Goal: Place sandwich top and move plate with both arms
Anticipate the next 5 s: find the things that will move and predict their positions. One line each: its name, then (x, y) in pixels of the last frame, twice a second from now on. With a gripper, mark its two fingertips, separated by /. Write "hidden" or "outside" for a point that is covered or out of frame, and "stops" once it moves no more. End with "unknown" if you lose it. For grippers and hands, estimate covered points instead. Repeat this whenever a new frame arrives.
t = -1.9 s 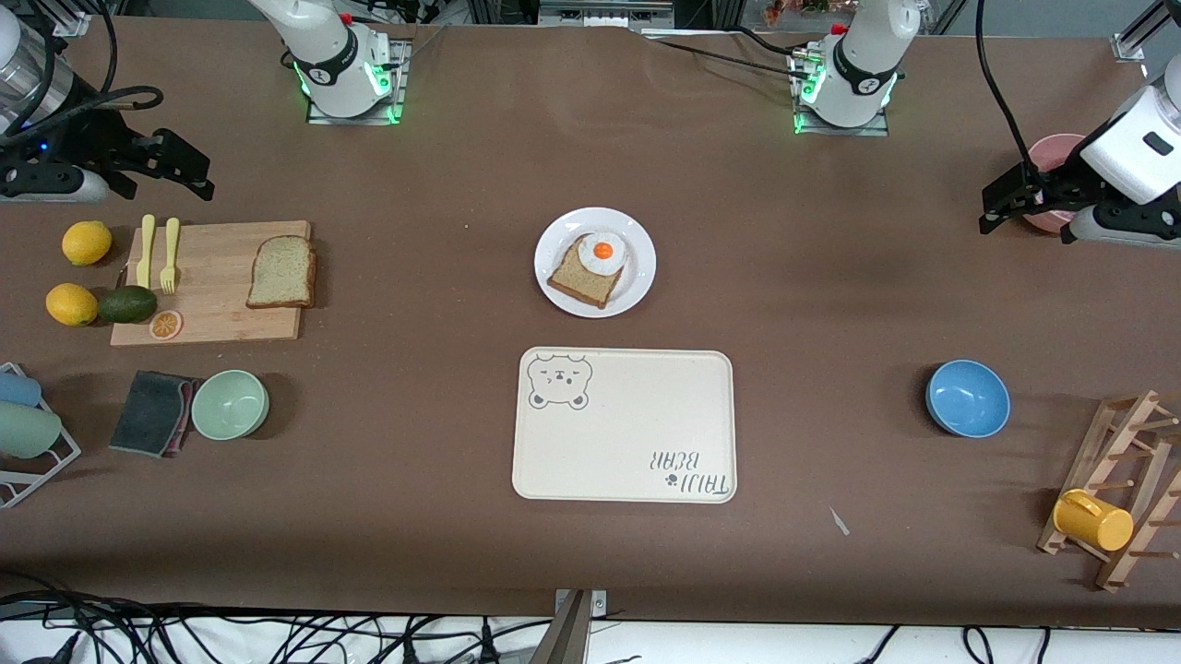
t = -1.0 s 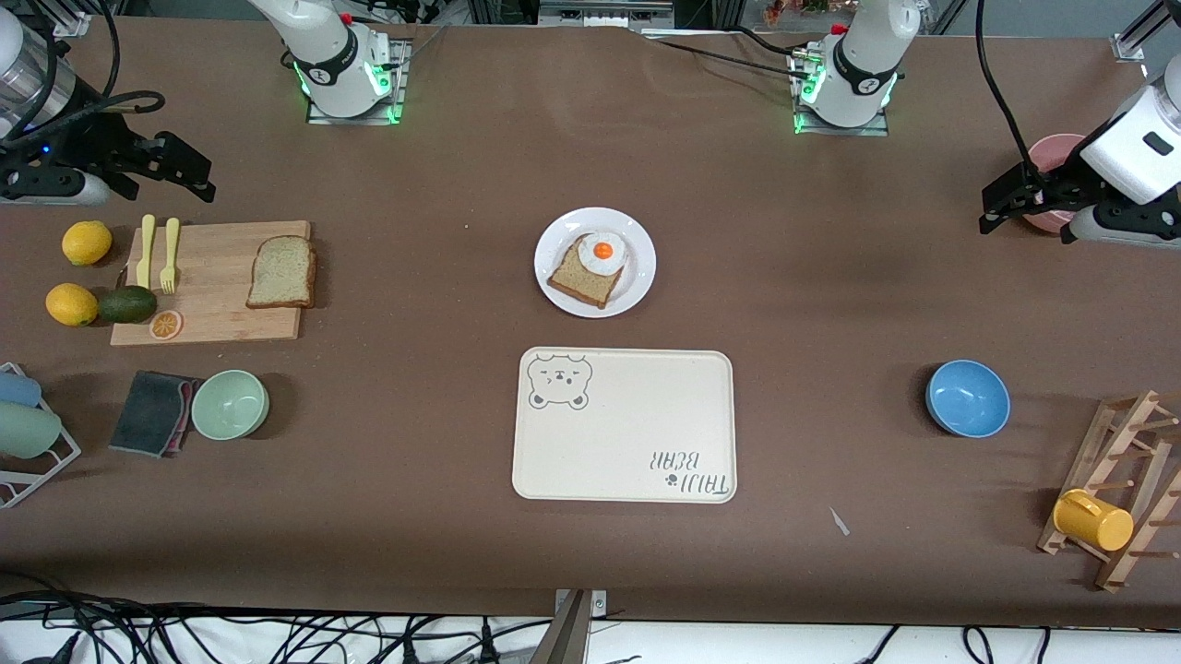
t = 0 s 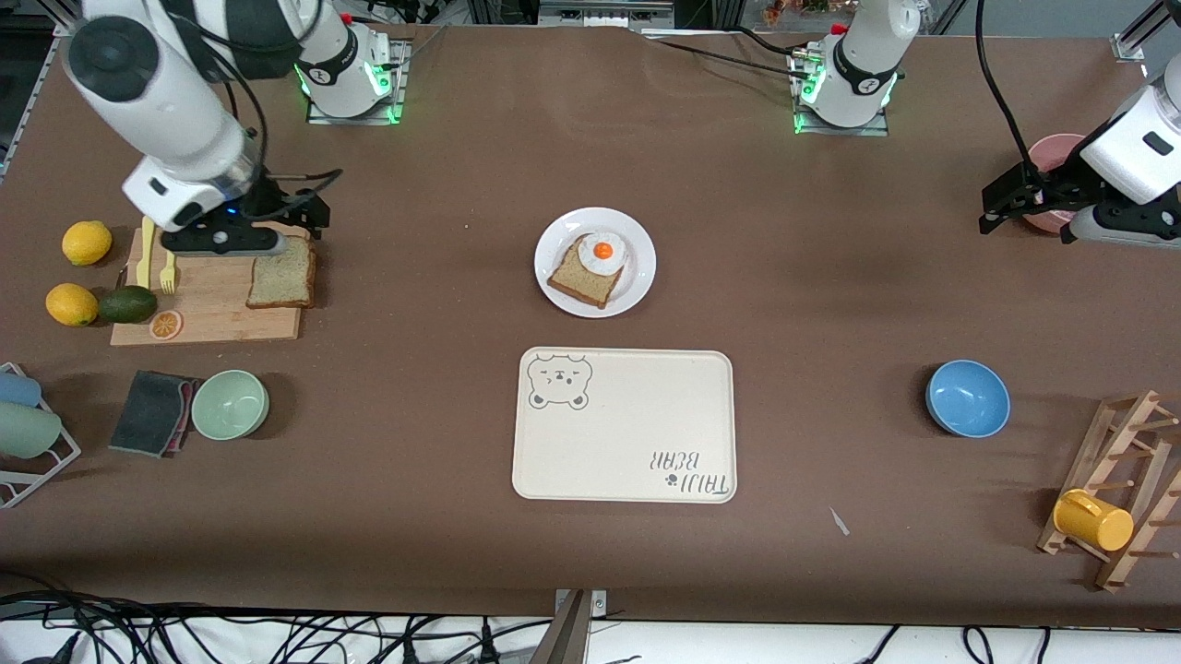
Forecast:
plain bread slice: (280, 271) (280, 271) (280, 271) (280, 271) (280, 271) (277, 273) (265, 276) (292, 269) (372, 257) (470, 226) (556, 223)
robot's right gripper: (248, 233)/(312, 233) (282, 242)/(340, 244) (279, 266)/(332, 273) (282, 275)/(330, 282) (276, 272)/(314, 279) (283, 272)/(309, 278) (290, 281)/(294, 282) (300, 274)/(303, 274) (395, 249)/(399, 249) (492, 218)/(496, 218) (588, 217)/(591, 218)

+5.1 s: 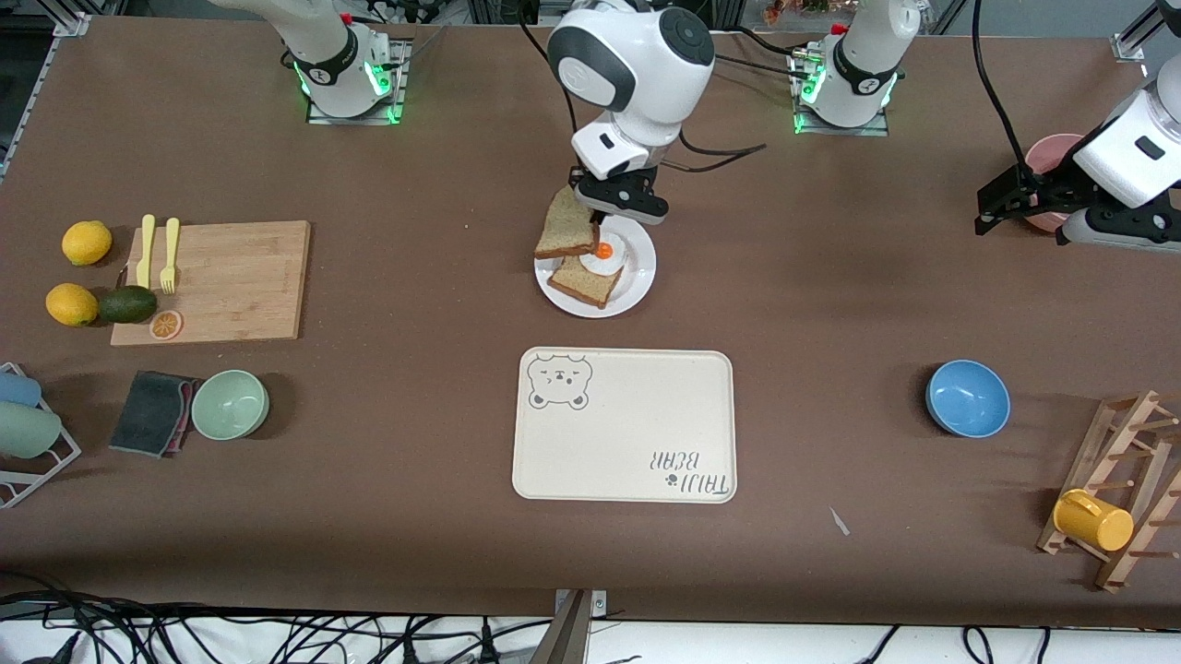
plain bread slice: (568, 223) (585, 239) (601, 256) stops
robot's left gripper: (977, 232)/(1050, 242) (978, 232)/(1050, 241) (978, 230)/(1050, 240) (977, 230)/(1050, 240) (964, 225)/(1035, 236) (908, 225)/(970, 240) (821, 240)/(867, 258) (761, 264)/(792, 287) (699, 273)/(716, 293) (677, 269)/(691, 285) (659, 267)/(668, 278)
robot's right gripper: (595, 219)/(598, 220) (606, 239)/(609, 240) (600, 242)/(613, 249) (581, 235)/(625, 257) (504, 241)/(561, 257) (400, 250)/(465, 252) (262, 236)/(329, 244) (151, 227)/(222, 229) (97, 201)/(174, 202) stops

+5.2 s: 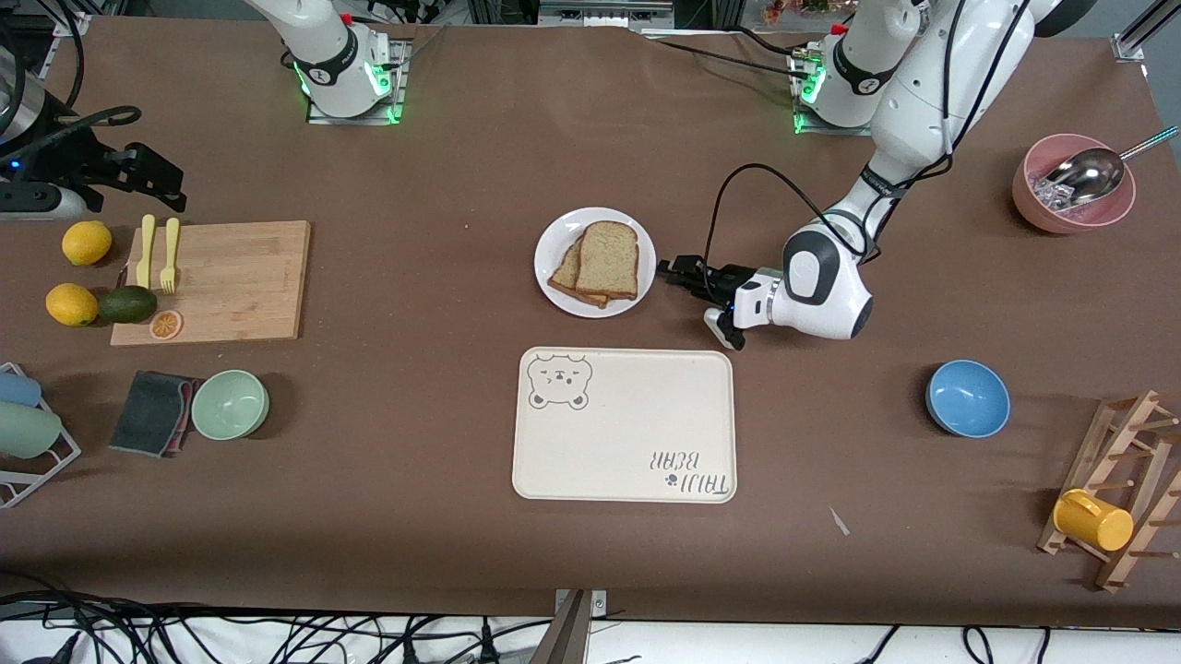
plain bread slice: (607, 260) (607, 260) (607, 260) (607, 260) (608, 261) (611, 264) (614, 267) (631, 299) (640, 365) (637, 413) (628, 422)
white round plate: (594, 262) (594, 262) (594, 262) (594, 262) (595, 264) (596, 269) (598, 274) (611, 306) (618, 374) (618, 422) (611, 432)
darker bread slice: (587, 271) (587, 271) (587, 271) (587, 271) (587, 273) (588, 278) (588, 283) (602, 317) (614, 384) (616, 429) (609, 437)
robot's left gripper: (657, 265)/(665, 276) (649, 262)/(655, 271) (646, 261)/(652, 269) (639, 260)/(645, 268) (634, 262)/(637, 265) (635, 263)/(636, 264) (638, 270)/(639, 270) (656, 301)/(656, 302) (663, 357)/(664, 357) (662, 409)/(663, 409) (648, 409)/(649, 409)

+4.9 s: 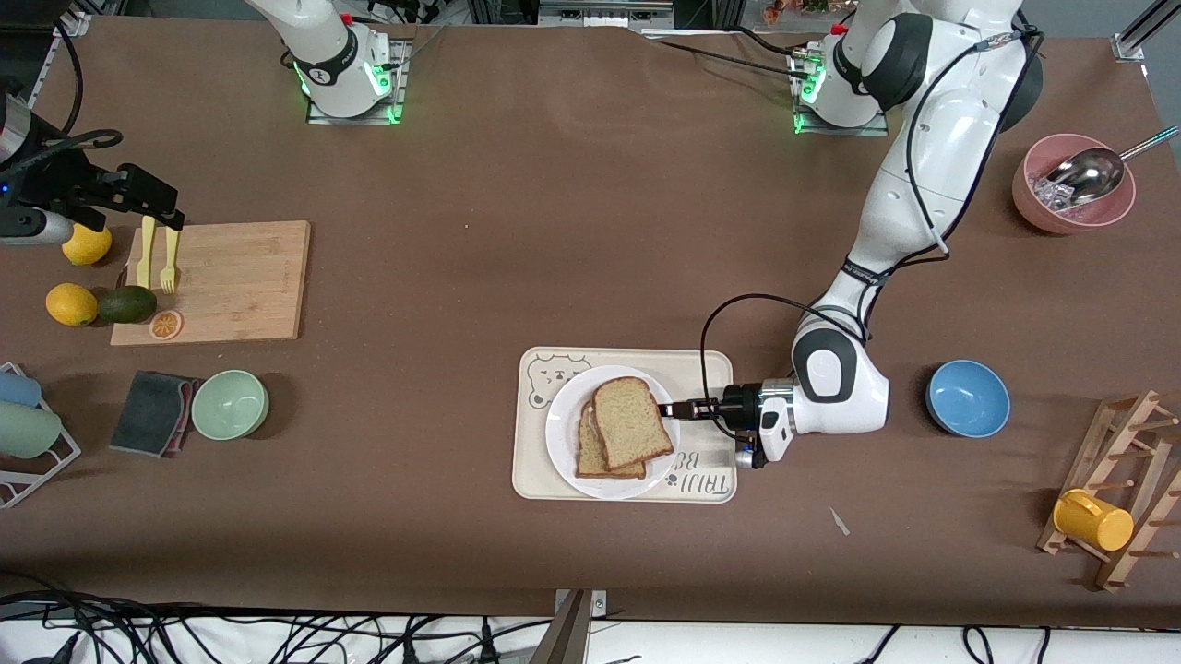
robot's left gripper: (650, 410)/(651, 410) (643, 411)/(652, 411) (651, 414)/(670, 415) (666, 411)/(696, 413) (698, 396)/(739, 405) (764, 383)/(816, 401) (849, 324)/(916, 345) (930, 275)/(1006, 290) (960, 236)/(1032, 246) stops
robot's right gripper: (105, 224)/(177, 223) (105, 224)/(177, 223) (105, 224)/(177, 223) (104, 224)/(177, 223) (105, 229)/(177, 228) (100, 229)/(173, 228) (92, 227)/(165, 227) (86, 230)/(160, 231) (83, 230)/(156, 232) (66, 227)/(139, 231) (64, 224)/(138, 228)

